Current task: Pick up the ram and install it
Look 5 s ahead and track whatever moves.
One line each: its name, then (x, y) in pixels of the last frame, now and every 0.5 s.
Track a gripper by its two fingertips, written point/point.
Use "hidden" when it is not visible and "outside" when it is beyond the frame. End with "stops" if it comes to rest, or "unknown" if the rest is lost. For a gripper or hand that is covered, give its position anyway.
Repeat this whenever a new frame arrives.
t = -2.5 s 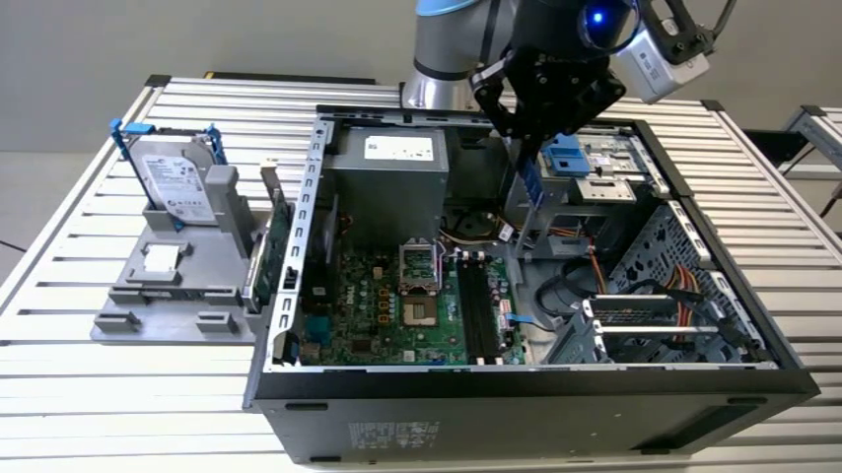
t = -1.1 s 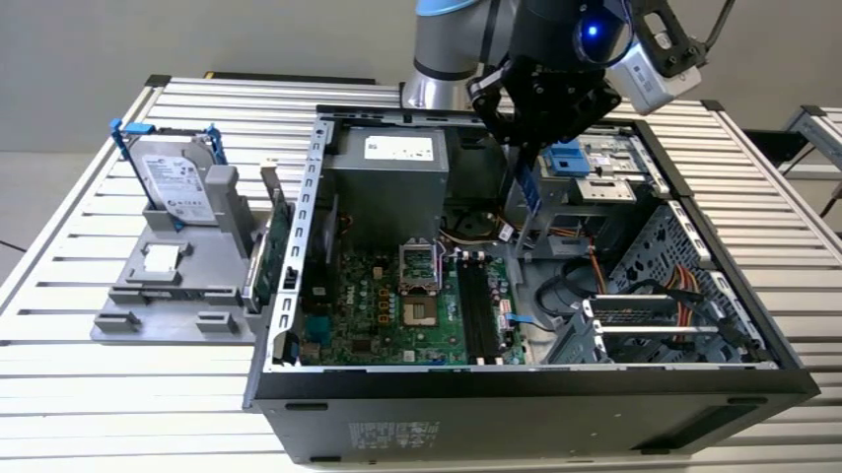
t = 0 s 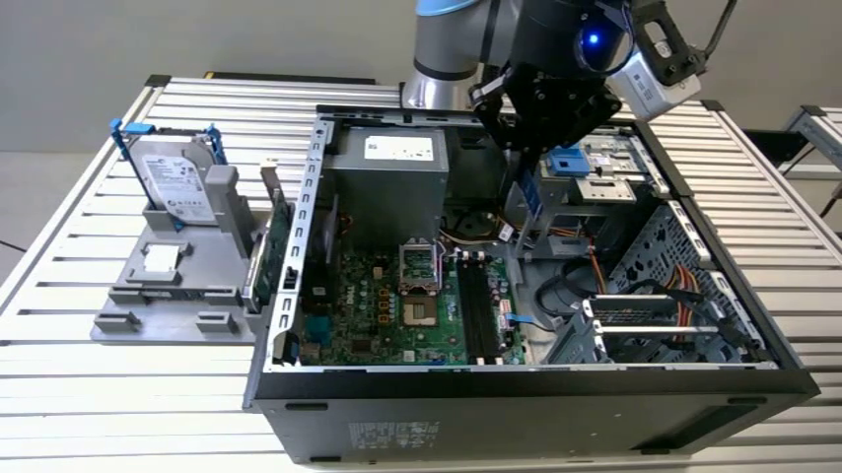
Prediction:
RAM stick: (522, 169) (522, 172) (522, 175) (521, 178) (521, 180) (520, 181) (519, 183) (518, 185) (517, 187) stops
gripper: (521, 176)/(521, 176) (520, 178)/(520, 178) (520, 180)/(520, 180) (519, 183)/(519, 183) (519, 184)/(519, 184) (518, 185)/(518, 185) (518, 186)/(518, 186) (517, 188)/(517, 188) (516, 191)/(516, 191) stops

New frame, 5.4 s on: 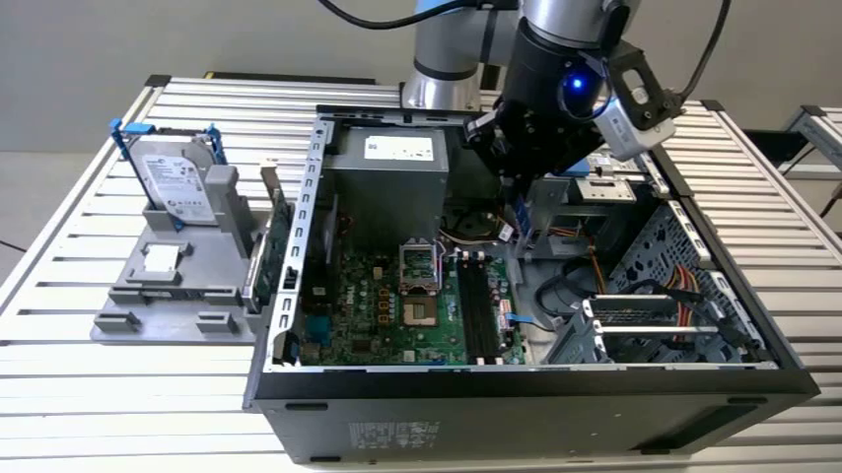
RAM stick: (514, 196) (514, 197) (514, 198) (514, 199) (515, 201) (515, 203) (516, 205) (516, 209) (516, 212) stops
gripper: (514, 198)/(514, 198) (514, 200)/(514, 200) (514, 200)/(514, 200) (514, 201)/(514, 201) (514, 203)/(514, 203) (515, 207)/(515, 207) (515, 209)/(515, 209) (516, 212)/(516, 212) (516, 215)/(516, 215) stops

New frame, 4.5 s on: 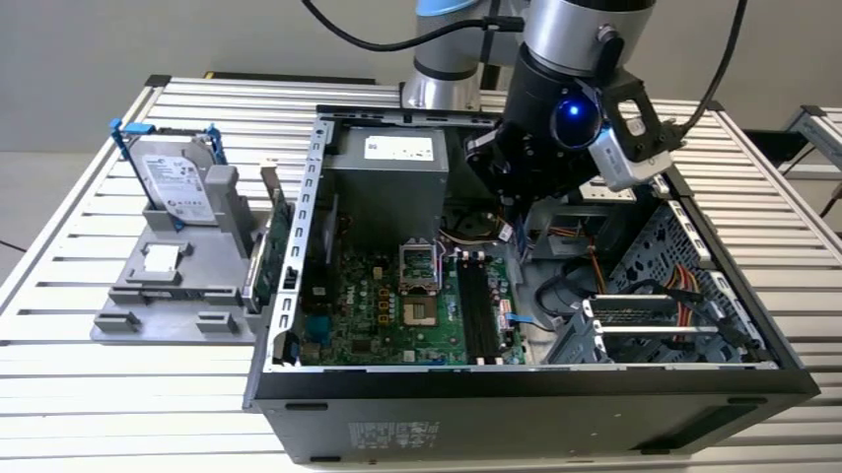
RAM stick: (516, 215) (515, 217) (515, 219) (515, 221) (514, 223) (514, 228) (514, 231) (513, 235) (513, 239) (513, 243) (513, 248)
gripper: (515, 218)/(515, 218) (514, 220)/(514, 220) (514, 222)/(514, 222) (514, 222)/(514, 222) (514, 224)/(514, 224) (513, 227)/(513, 227) (513, 231)/(513, 231) (512, 234)/(512, 234) (512, 238)/(512, 238) (512, 243)/(512, 243) (512, 247)/(512, 247)

